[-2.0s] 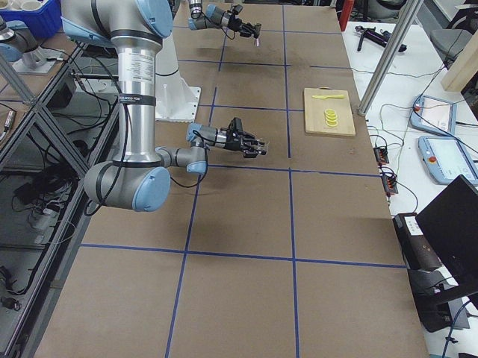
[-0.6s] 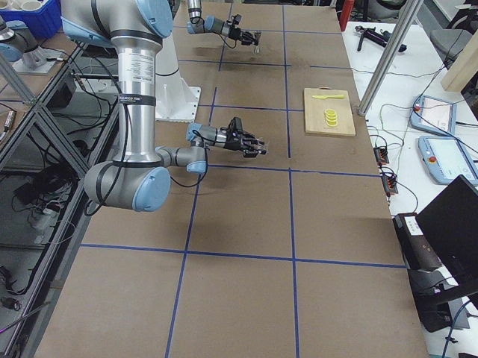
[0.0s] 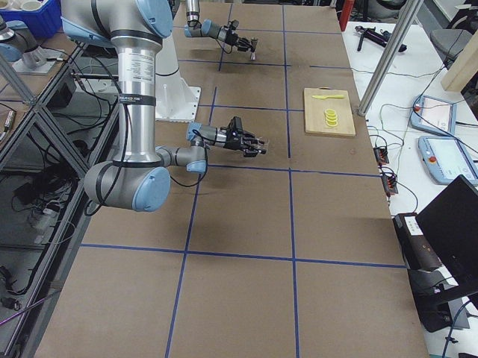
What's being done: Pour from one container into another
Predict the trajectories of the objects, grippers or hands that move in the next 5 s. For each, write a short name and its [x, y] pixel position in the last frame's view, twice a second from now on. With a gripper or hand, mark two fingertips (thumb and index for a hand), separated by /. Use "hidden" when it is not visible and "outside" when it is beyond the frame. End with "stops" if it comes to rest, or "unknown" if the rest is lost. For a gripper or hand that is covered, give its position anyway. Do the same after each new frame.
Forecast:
white chair: hidden hidden hidden [6, 350] [17, 312] [28, 275] [41, 235] [64, 187] [83, 149] [93, 135] [99, 134]
hand on the right: outside outside outside outside outside outside [10, 183]/[18, 182] [41, 148]/[52, 144] [70, 107]/[80, 102] [86, 93]/[96, 87] [95, 93]/[106, 88]
robot's left gripper: [255, 52]/[254, 54] [253, 54]/[253, 56] [253, 55]/[252, 57] [252, 55]/[251, 57] [252, 56]/[251, 57] [252, 56]/[251, 57] [252, 55]/[251, 58] [252, 50]/[249, 57] [254, 45]/[251, 50] [255, 39]/[252, 44] [266, 30]/[261, 36]

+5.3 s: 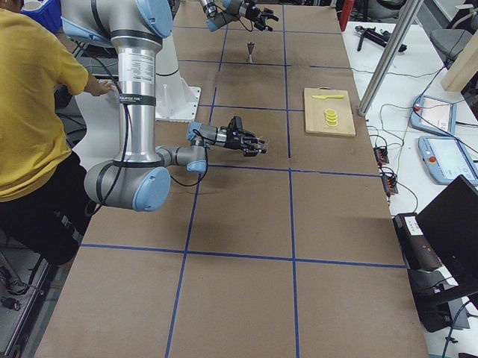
small clear glass: [263, 145] [263, 146] [263, 146] [263, 147] [262, 146] [262, 143] [262, 139] [262, 135] [261, 139] [260, 151] [257, 160]
hand on the left: outside outside outside [4, 210]/[12, 212] [43, 201]/[49, 205] [73, 192]/[77, 198] [77, 186]/[79, 192] [82, 180]/[80, 187] [82, 180]/[79, 187] [80, 185]/[77, 193] [81, 186]/[78, 193]
hand on the right: [102, 93]/[112, 88] outside outside outside outside outside outside [84, 162]/[84, 169] [84, 163]/[83, 170] [84, 166]/[81, 173] [88, 167]/[85, 174]
robot's left gripper: [277, 24]/[271, 33] [289, 18]/[282, 29] outside/[289, 4] outside outside outside outside/[262, 2] [263, 1]/[261, 7] stops
robot's right gripper: [265, 144]/[266, 152] [265, 144]/[266, 152] [265, 145]/[266, 153] [265, 146]/[266, 154] [265, 146]/[266, 153] [264, 144]/[266, 151] [265, 141]/[266, 148] [265, 134]/[267, 141] [262, 138]/[264, 146] [261, 152]/[263, 160] [259, 162]/[260, 170]

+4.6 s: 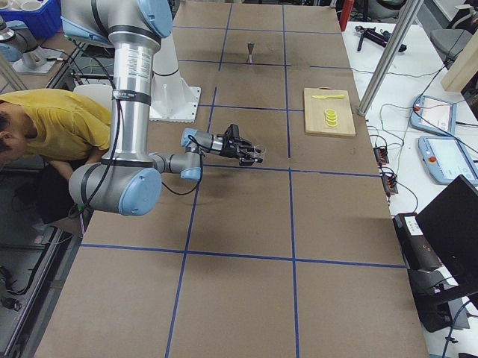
small clear glass: [259, 154] [257, 161] [255, 165] [254, 166] [253, 166] [252, 166] [252, 166] [252, 166] hidden hidden hidden
hand on the left: [79, 186]/[76, 194] [81, 185]/[78, 193] [83, 187]/[79, 194] [83, 191]/[80, 198] [84, 194]/[81, 202] [84, 195]/[81, 203] [84, 195]/[81, 203] [84, 195]/[81, 203] outside outside outside
hand on the right: [84, 167]/[81, 174] [89, 167]/[86, 174] [78, 161]/[74, 167] [56, 151]/[49, 155] [33, 141]/[23, 143] [28, 137]/[17, 138] [27, 137]/[16, 138] [26, 138]/[16, 139] outside outside outside
robot's right gripper: [261, 155]/[262, 163] [258, 163]/[259, 171] [255, 165]/[257, 173] [255, 162]/[256, 170] [253, 158]/[255, 171] [254, 153]/[256, 168] [260, 143]/[263, 158] [274, 140]/[278, 155] [285, 156]/[291, 171] [271, 190]/[279, 211] [237, 224]/[237, 249]

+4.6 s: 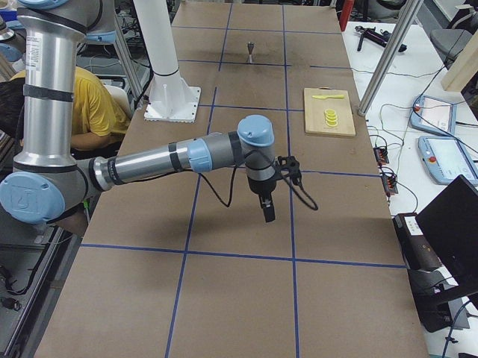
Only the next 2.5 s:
hand on the right: outside outside [82, 193]/[74, 197] [82, 194]/[77, 199] [82, 196]/[81, 203] [82, 198]/[84, 206]
robot's right gripper: [263, 198]/[269, 221] [233, 226]/[233, 252] [229, 231]/[228, 257] stops

